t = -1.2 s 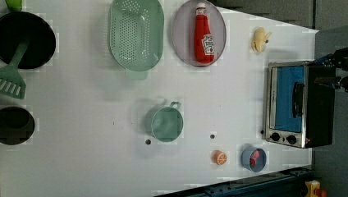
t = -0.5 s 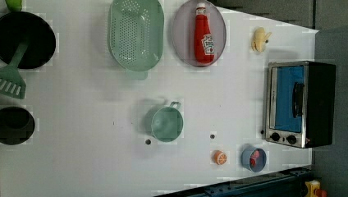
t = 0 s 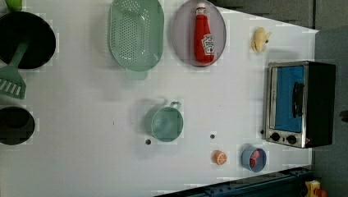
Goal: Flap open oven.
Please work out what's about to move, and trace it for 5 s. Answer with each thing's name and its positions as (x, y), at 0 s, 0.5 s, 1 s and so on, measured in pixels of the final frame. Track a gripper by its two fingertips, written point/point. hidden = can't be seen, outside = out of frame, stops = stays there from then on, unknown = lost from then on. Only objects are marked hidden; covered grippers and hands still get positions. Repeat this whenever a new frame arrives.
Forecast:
blue toaster oven door: (289, 99) (289, 99) (289, 99) (289, 99) (289, 99) (289, 99) (287, 99) (279, 99) (266, 98) (260, 98) (260, 98)
robot gripper: (340, 114)/(341, 119) outside (340, 109)/(339, 112) (319, 102)/(319, 106) (305, 100)/(305, 103) (298, 100)/(298, 103) (293, 101)/(293, 104) (278, 101)/(278, 104) (259, 100)/(259, 103) (247, 100)/(247, 103) (258, 93)/(258, 101)

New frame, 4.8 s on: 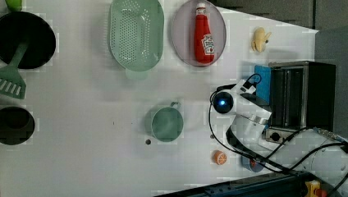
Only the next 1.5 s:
robot gripper: (248, 96)/(248, 104) (274, 88)/(274, 96) (304, 86)/(304, 94) (335, 86)/(336, 94)

